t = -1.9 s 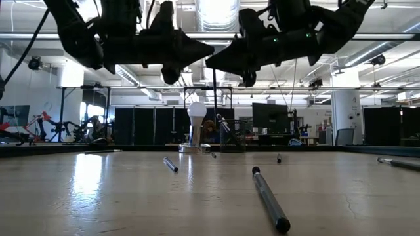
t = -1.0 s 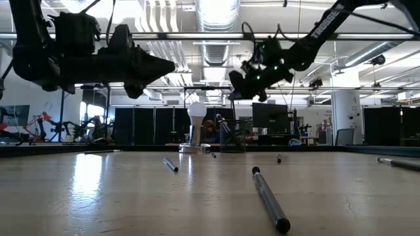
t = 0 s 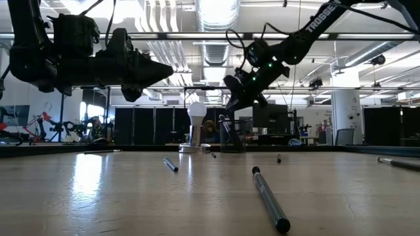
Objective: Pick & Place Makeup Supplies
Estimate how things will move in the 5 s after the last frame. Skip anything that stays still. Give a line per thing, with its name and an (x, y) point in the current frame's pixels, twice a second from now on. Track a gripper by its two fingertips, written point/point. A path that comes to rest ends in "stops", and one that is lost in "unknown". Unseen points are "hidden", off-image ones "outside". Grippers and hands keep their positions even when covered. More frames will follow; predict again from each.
large fluffy powder brush: hidden hidden hidden hidden hidden hidden (413, 162) (400, 160) (376, 163) (371, 172) (371, 172)
robot's left gripper: (171, 73)/(171, 70) (170, 75)/(170, 73) (169, 74)/(169, 74) (169, 77)/(169, 77) (169, 80)/(169, 80) (169, 81)/(169, 81) stops
robot's right gripper: (226, 109)/(229, 110) (240, 93)/(240, 93) (294, 100)/(294, 100) (406, 101)/(406, 101) outside outside outside (397, 170)/(402, 171) (339, 124)/(339, 124) (317, 130)/(334, 136) (300, 137)/(343, 148)

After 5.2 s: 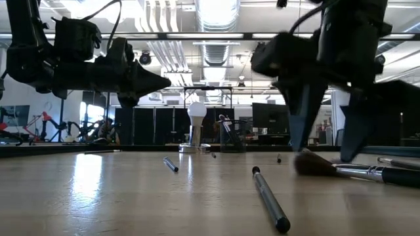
large fluffy powder brush: (371, 172) (347, 148) (323, 124) (293, 104) (253, 89) (236, 95) (234, 113) (231, 127) stops
robot's right gripper: (302, 152)/(347, 163) (307, 176)/(333, 176) (302, 152)/(303, 152) (244, 75)/(244, 76) (220, 65)/(220, 65) (231, 77)/(231, 77) (227, 96)/(227, 97) (228, 110)/(229, 110) (232, 106)/(237, 109) (249, 99)/(249, 99) (287, 112)/(287, 112)

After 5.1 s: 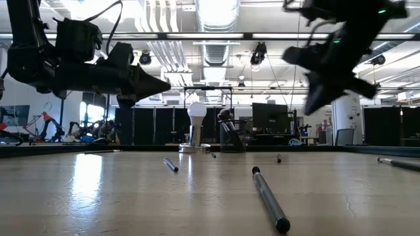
black brush with silver ferrule: (402, 164) (402, 164) (402, 164) (386, 155) (347, 131) (308, 108) (273, 90) (243, 81) (237, 104) (231, 127) (232, 134)
robot's right gripper: (307, 115)/(307, 115) (387, 141)/(387, 141) (386, 154)/(404, 155) (378, 164)/(387, 164) (365, 157)/(365, 157) (296, 97)/(296, 97) (242, 55)/(242, 55) (238, 61)/(238, 61) (224, 91)/(224, 91) (226, 106)/(227, 106) (234, 87)/(236, 88)

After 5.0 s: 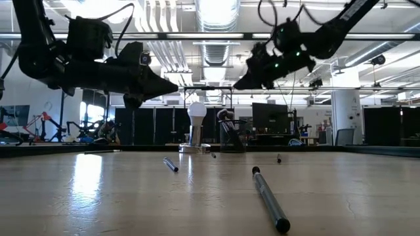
thin eyeshadow brush: (171, 165) (171, 165) (171, 165) (169, 164) (160, 156) (164, 122) (197, 104) (207, 116) (171, 137) (102, 157) (75, 161)
robot's left gripper: (176, 88)/(176, 88) (182, 117)/(182, 117) (160, 135)/(168, 132) (159, 157)/(171, 155) (160, 158)/(161, 158) (178, 110)/(178, 110) (218, 80)/(218, 80) (233, 84)/(233, 84) (204, 101)/(204, 101) (141, 157)/(142, 156) (89, 126)/(94, 125)
robot's right gripper: (234, 87)/(236, 88) (259, 82)/(259, 82) (281, 80)/(281, 80) (287, 86)/(287, 86) (290, 93)/(290, 93) (290, 93)/(290, 93) (291, 96)/(291, 96) (292, 97)/(292, 97) (293, 98)/(292, 98) (290, 93)/(290, 93) (284, 82)/(284, 82)

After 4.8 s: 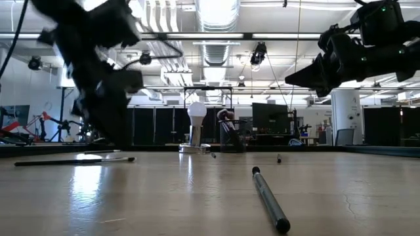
thin eyeshadow brush: (75, 161) (75, 161) (72, 162) (68, 163) (77, 160) (125, 123) (195, 65) (226, 56) (238, 54) (243, 61) (244, 75)
robot's left gripper: (120, 145)/(125, 143) (48, 133)/(48, 133) (6, 167)/(5, 169) (23, 146)/(29, 143) (8, 169)/(11, 170) (95, 132)/(95, 132) (170, 107)/(170, 107) (228, 91)/(228, 91) (233, 87)/(233, 87) (233, 97)/(233, 97) (216, 105)/(217, 102)
robot's right gripper: (284, 81)/(284, 81) (285, 86)/(285, 86) (286, 87)/(286, 87) (285, 86)/(285, 86) (286, 87)/(286, 87) (287, 90)/(287, 90) (285, 99)/(285, 102) (259, 54)/(256, 68) (243, 26)/(240, 42) (235, 26)/(235, 27) (235, 50)/(235, 50)

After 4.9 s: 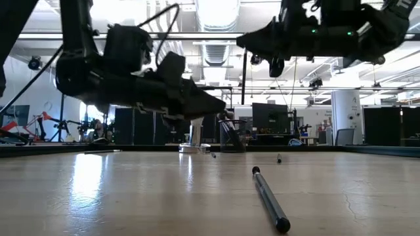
thin eyeshadow brush: (245, 71) (240, 90) (236, 108) (231, 127) (232, 134) stops
small dark makeup brush: (279, 159) (279, 159) (279, 159) (279, 159) (279, 159) (279, 159) (281, 159) (283, 159) (283, 159) (291, 158) (287, 159)
robot's left gripper: (221, 110)/(222, 107) (208, 105)/(209, 102) (209, 105)/(210, 102) (208, 105)/(210, 102) (207, 110)/(207, 109) (211, 116)/(211, 116) (211, 118)/(211, 118) (209, 123)/(209, 123) stops
robot's right gripper: (236, 42)/(236, 42) (230, 72)/(230, 72) (222, 98)/(222, 98) (225, 108)/(229, 109) (251, 104)/(252, 105) (282, 135)/(278, 136) (282, 157)/(276, 158) (284, 156)/(283, 156) (273, 146)/(266, 145) (286, 156)/(277, 157) (297, 161)/(294, 161)

